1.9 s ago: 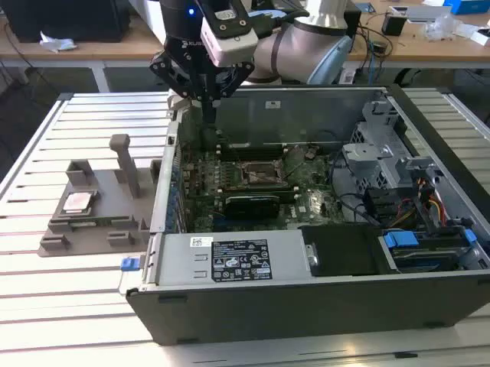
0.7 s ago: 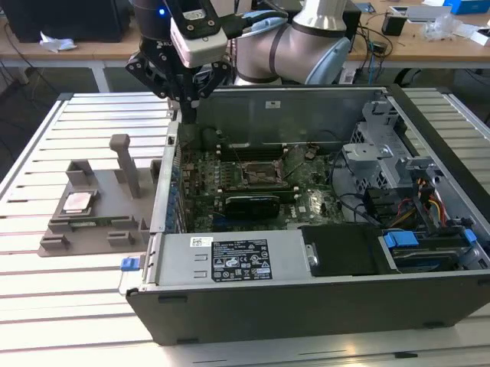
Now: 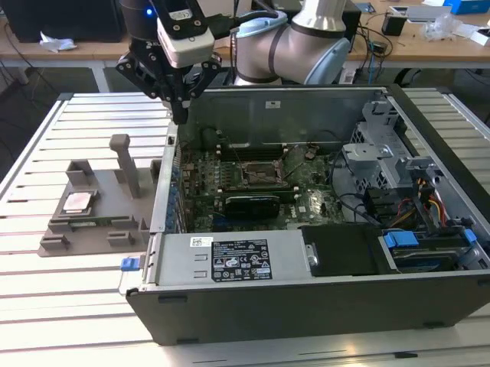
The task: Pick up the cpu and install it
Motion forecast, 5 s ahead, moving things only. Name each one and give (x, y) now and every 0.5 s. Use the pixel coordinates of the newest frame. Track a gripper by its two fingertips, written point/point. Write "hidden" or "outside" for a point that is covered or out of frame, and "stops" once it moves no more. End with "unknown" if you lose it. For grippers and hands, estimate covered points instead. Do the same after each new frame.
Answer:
gripper: (182, 121)/(181, 121) (177, 121)/(176, 121) (165, 121)/(164, 121) (148, 122)/(148, 122) (137, 122)/(136, 122) (125, 122)/(125, 122) (111, 123)/(111, 123) (94, 123)/(94, 123) (66, 124)/(65, 124) (45, 124)/(45, 124) (26, 125)/(26, 125)

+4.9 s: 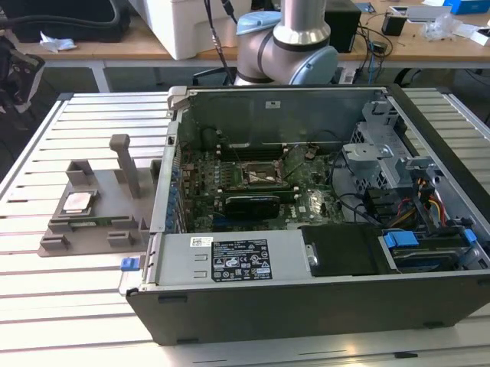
gripper: (31, 125)/(31, 125) (15, 125)/(14, 125) (8, 125)/(8, 125) (8, 125)/(8, 125) (8, 125)/(8, 125) (11, 126)/(5, 126) (19, 125)/outside (26, 123)/outside (25, 126)/outside stops

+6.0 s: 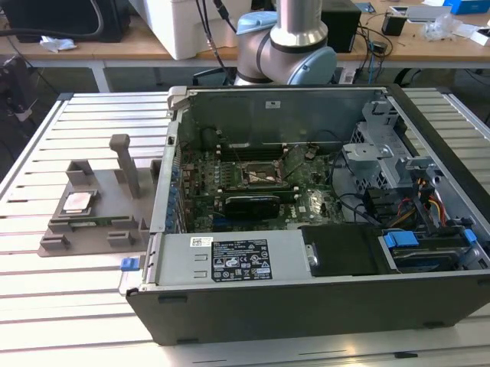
gripper: (29, 133)/outside (30, 135)/outside (31, 136)/outside (32, 138)/outside (33, 139)/outside (33, 140)/outside (35, 143)/outside (36, 144)/outside (37, 145)/outside (37, 147)/outside (38, 149)/(0, 148)

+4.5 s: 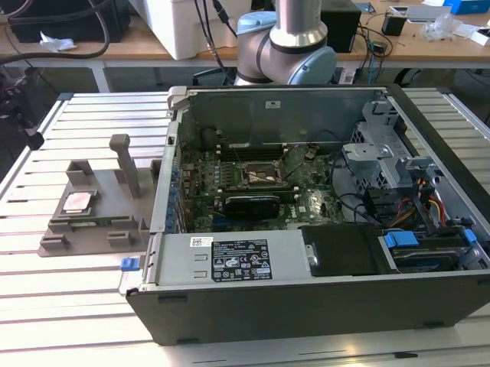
gripper: (37, 147)/outside (38, 149)/(0, 148) (40, 150)/(1, 150) (41, 153)/(3, 153) (43, 156)/(5, 156) (44, 158)/(6, 157) (45, 160)/(8, 160) (48, 164)/(12, 164) (53, 165)/(16, 166) (56, 167)/(19, 169) (59, 169)/(22, 173)

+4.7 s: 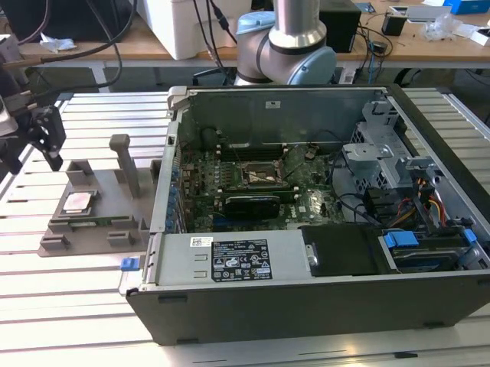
gripper: (57, 167)/(20, 170) (60, 170)/(22, 174) (65, 171)/(28, 175) (69, 174)/(33, 178) (73, 178)/(37, 182) (76, 183)/(41, 187) (81, 189)/(47, 193) (85, 191)/(51, 195) (89, 193)/(56, 197) (91, 196)/(59, 200) (92, 199)/(61, 203)

